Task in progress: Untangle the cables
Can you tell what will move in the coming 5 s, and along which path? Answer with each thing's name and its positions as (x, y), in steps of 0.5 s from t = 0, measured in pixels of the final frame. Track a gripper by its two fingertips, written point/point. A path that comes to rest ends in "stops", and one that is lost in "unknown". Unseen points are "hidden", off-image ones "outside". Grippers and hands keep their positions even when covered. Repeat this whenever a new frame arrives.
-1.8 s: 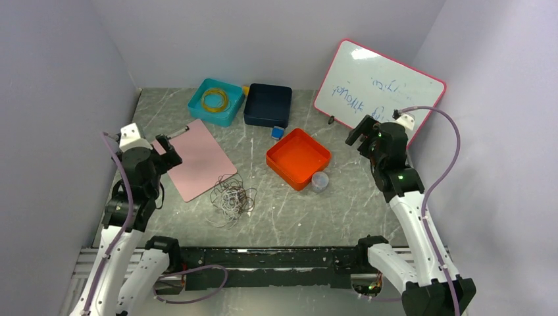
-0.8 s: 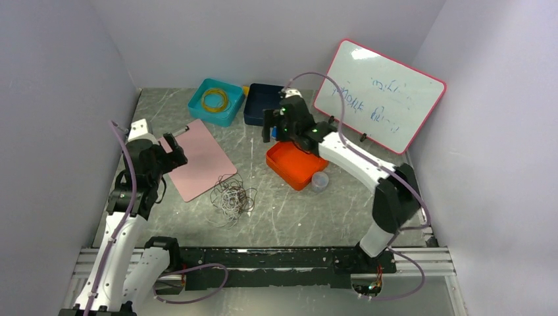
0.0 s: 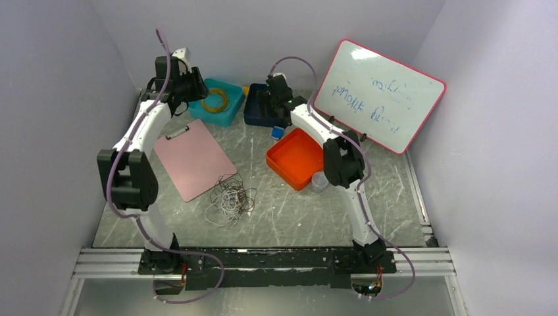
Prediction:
teal tray: (215, 102) (215, 102) (216, 102) (218, 102) (217, 114) (216, 136) (215, 144) stops
coiled yellow cable: (214, 100) (214, 100) (215, 100) (216, 101) (214, 112) (211, 134) (210, 142) stops
dark blue tray: (268, 105) (268, 105) (267, 108) (264, 117) (264, 124) (264, 134) (266, 142) stops
orange tray: (298, 159) (298, 159) (298, 159) (298, 159) (299, 160) (304, 166) (309, 172) stops
small blue block: (277, 133) (277, 133) (276, 135) (273, 141) (266, 150) (266, 162) (269, 171) stops
small clear cup: (320, 181) (320, 181) (320, 181) (320, 181) (321, 182) (326, 188) (332, 194) (333, 196) (333, 196) hidden hidden
pink clipboard: (194, 160) (194, 160) (194, 160) (194, 160) (194, 162) (184, 184) (177, 193) stops
robot's left gripper: (199, 94)/(209, 92) (215, 96)/(217, 96) (225, 107)/(225, 107) (227, 114)/(227, 114) (229, 126)/(229, 126) (238, 149)/(238, 149) (239, 156)/(239, 156) (219, 136)/(226, 137) (197, 156)/(214, 156) (193, 160)/(211, 159) (193, 160)/(211, 160)
robot's right gripper: (262, 114)/(280, 112) (262, 113)/(267, 112) (258, 118)/(262, 117) (256, 128)/(260, 127) (255, 137)/(259, 136) (252, 148)/(256, 146) (252, 160)/(258, 158) (271, 147)/(286, 143) (291, 155)/(311, 152) (284, 179)/(304, 180) (260, 199)/(280, 199)

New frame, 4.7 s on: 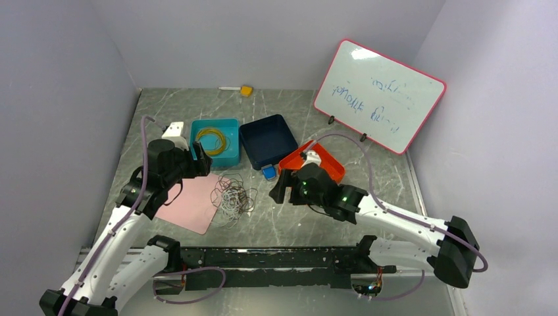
thin white cable: (231, 203) (231, 203) (231, 203) (231, 203) (231, 203) (231, 203) (231, 203) (234, 206) (244, 206) (248, 203) (249, 199)
thin brown cable: (235, 195) (235, 195) (235, 195) (235, 194) (235, 192) (236, 191) (237, 191) (241, 187) (250, 176) (259, 161) (266, 146)
robot's left gripper: (193, 160)/(211, 160) (193, 160)/(211, 160) (195, 161)/(213, 161) (195, 161)/(213, 161) (210, 162)/(229, 162) (227, 175)/(245, 175) (229, 182)/(246, 181) (227, 185)/(243, 184) (227, 186)/(242, 184) (226, 189)/(238, 187) (230, 189)/(231, 189)
robot's right gripper: (271, 193)/(290, 193) (257, 202)/(273, 202) (248, 200)/(259, 199) (251, 196)/(251, 196) (254, 175)/(254, 175) (246, 171)/(246, 171) (247, 172)/(247, 172) (249, 149)/(249, 149) (263, 127)/(263, 127) (282, 102)/(282, 102) (296, 91)/(296, 91)

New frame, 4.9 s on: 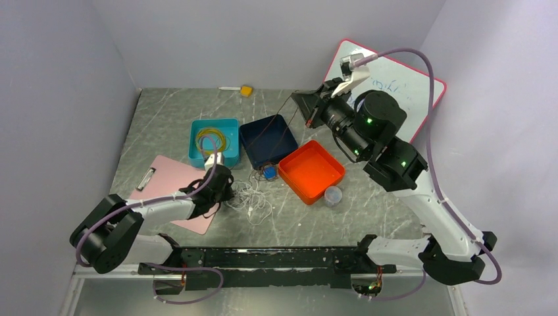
thin white cable: (249, 200) (245, 195) (239, 189) (226, 193) (224, 193) (221, 189) (220, 186) (220, 186) (220, 186) (221, 188) (224, 188)
thin brown cable: (266, 147) (268, 144) (270, 141) (271, 132) (283, 119) (379, 99) (400, 97) (344, 128) (319, 159) (314, 167) (308, 168)
thin dark cable: (243, 192) (239, 192) (234, 193) (227, 191) (226, 190) (225, 189) (224, 189) (224, 189) (224, 189) (228, 188) (232, 188)
robot's left gripper: (230, 189)/(231, 189) (219, 191)/(234, 187) (205, 184)/(221, 176) (192, 183)/(207, 172) (192, 181)/(206, 172) (193, 184)/(207, 176) (197, 185)/(205, 180) (200, 182)/(201, 181) (200, 182)/(201, 182) (205, 182)/(206, 182) (209, 183)/(210, 183)
robot's right gripper: (294, 92)/(294, 92) (299, 92)/(299, 92) (313, 90)/(313, 90) (317, 91)/(317, 91) (324, 87)/(324, 87) (439, 80)/(439, 80) (420, 78)/(420, 78) (383, 80)/(383, 80) (332, 112)/(332, 112) (331, 123)/(331, 123) (319, 148)/(319, 148)

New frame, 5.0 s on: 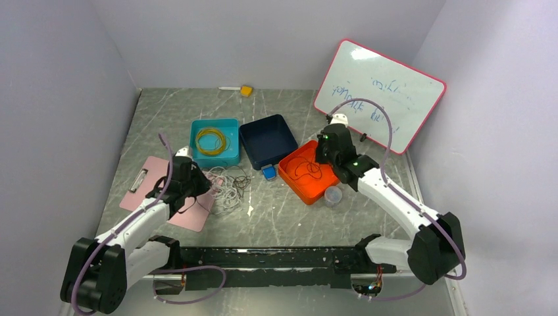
thin white cable: (224, 189) (225, 190) (227, 190) (230, 191) (233, 192) (236, 194) (238, 197) (239, 198) (239, 198) (241, 197) (242, 195)
thin dark cable: (232, 188) (233, 188) (235, 188) (239, 189) (240, 189) (243, 191) (246, 194) (247, 196) (246, 192) (249, 187) (248, 183)
robot's left gripper: (210, 183)/(210, 183) (212, 183)/(212, 183) (214, 183)/(214, 183) (218, 182)/(218, 182) (219, 181)/(219, 181) (221, 182)/(221, 182) (230, 188)/(230, 188) (229, 188)/(230, 188) (226, 188)/(226, 188) (221, 189)/(228, 188) (219, 188)/(228, 186)
robot's right gripper: (317, 150)/(317, 150) (310, 170)/(310, 170) (307, 152)/(316, 152) (305, 142)/(317, 141) (267, 172)/(277, 167) (257, 187)/(267, 182) (260, 188)/(270, 183) (261, 188)/(267, 185) (262, 176)/(262, 176) (268, 167)/(268, 167) (265, 148)/(265, 148)

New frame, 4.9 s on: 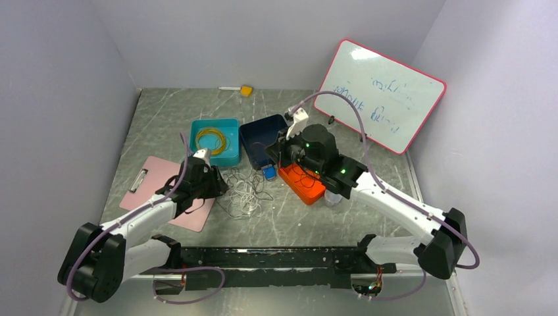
robot's left gripper: (219, 189)/(228, 187) (210, 174)/(224, 172) (199, 161)/(214, 157) (186, 150)/(203, 146) (192, 134)/(210, 134) (205, 131)/(222, 138) (214, 139)/(230, 151) (233, 145)/(242, 166) (246, 154)/(250, 177) (255, 165)/(257, 178) (256, 172)/(256, 172)
robot's right gripper: (265, 149)/(265, 149) (268, 151)/(268, 151) (274, 156)/(274, 156) (269, 158)/(269, 158) (266, 164)/(266, 164) (266, 166)/(266, 166) (264, 169)/(264, 169) (262, 173)/(262, 173) stops

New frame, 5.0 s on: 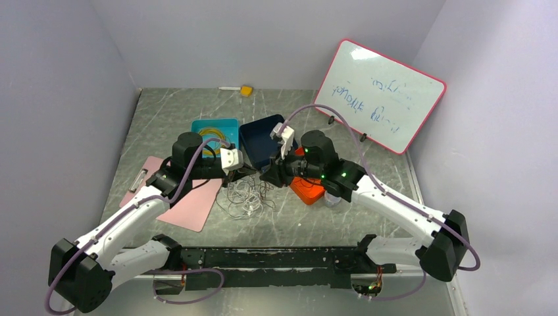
thin dark cable: (250, 191) (250, 191) (250, 191) (250, 189) (250, 188) (250, 186) (250, 184) (250, 184) (250, 183) (251, 181) (252, 178)
robot's left gripper: (256, 172)/(256, 172) (256, 171)/(256, 172) (253, 163)/(255, 176) (250, 159)/(256, 184) (241, 153)/(253, 174) (228, 141)/(247, 159) (231, 149)/(248, 165) (248, 154)/(263, 171) (255, 155)/(271, 170) (253, 167)/(267, 177) (247, 177)/(258, 183)
robot's right gripper: (260, 177)/(263, 172) (257, 179)/(260, 174) (258, 172)/(258, 172) (260, 168)/(260, 168) (262, 164)/(262, 164) (263, 160)/(263, 160) (263, 151)/(263, 151) (260, 149)/(260, 149) (255, 150)/(255, 150) (260, 141)/(260, 141) (268, 129)/(268, 129)

